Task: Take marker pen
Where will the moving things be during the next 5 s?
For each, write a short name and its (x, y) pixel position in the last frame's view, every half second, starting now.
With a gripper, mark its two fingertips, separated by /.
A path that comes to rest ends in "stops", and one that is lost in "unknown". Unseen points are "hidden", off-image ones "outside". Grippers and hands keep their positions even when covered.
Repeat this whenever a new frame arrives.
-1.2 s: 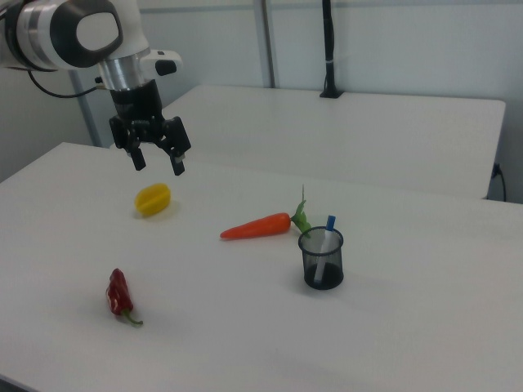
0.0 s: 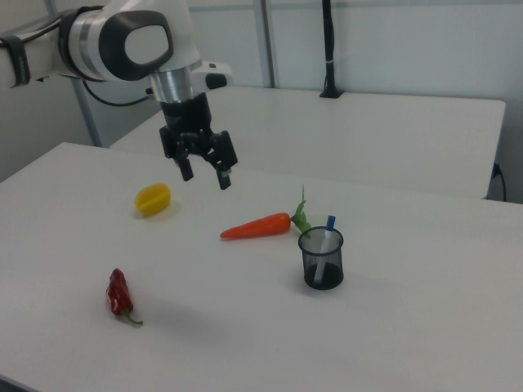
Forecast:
blue and white marker pen: (324, 250) (324, 250) (324, 250) (324, 250) (325, 250) (325, 250) (325, 238) (326, 214) (326, 191) (269, 195) (222, 212)
gripper: (225, 187)/(191, 179) (290, 192)/(257, 183) (330, 207)/(297, 197) (337, 217)/(312, 210) (337, 220)/(321, 215) (338, 223)/(330, 221) (338, 222)/(332, 220) (341, 202)/(335, 200) (340, 160)/(333, 159) (285, 162)/(279, 160) (221, 186)/(216, 185)

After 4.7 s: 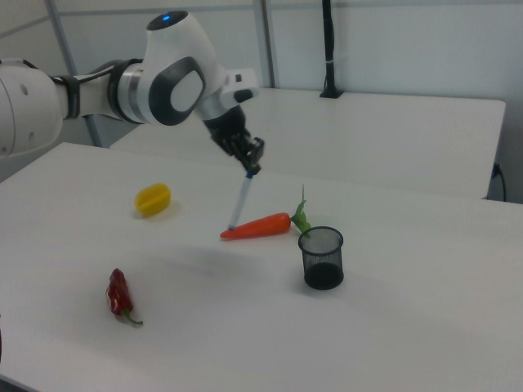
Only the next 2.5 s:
blue and white marker pen: (241, 199) (210, 220) (178, 240) (173, 249) (169, 258) (172, 262)
gripper: (259, 171)/(254, 169) (204, 194)/(198, 192) (194, 216)/(189, 215) (190, 225)/(183, 224) (197, 222)/(176, 218) (195, 202)/(166, 197)

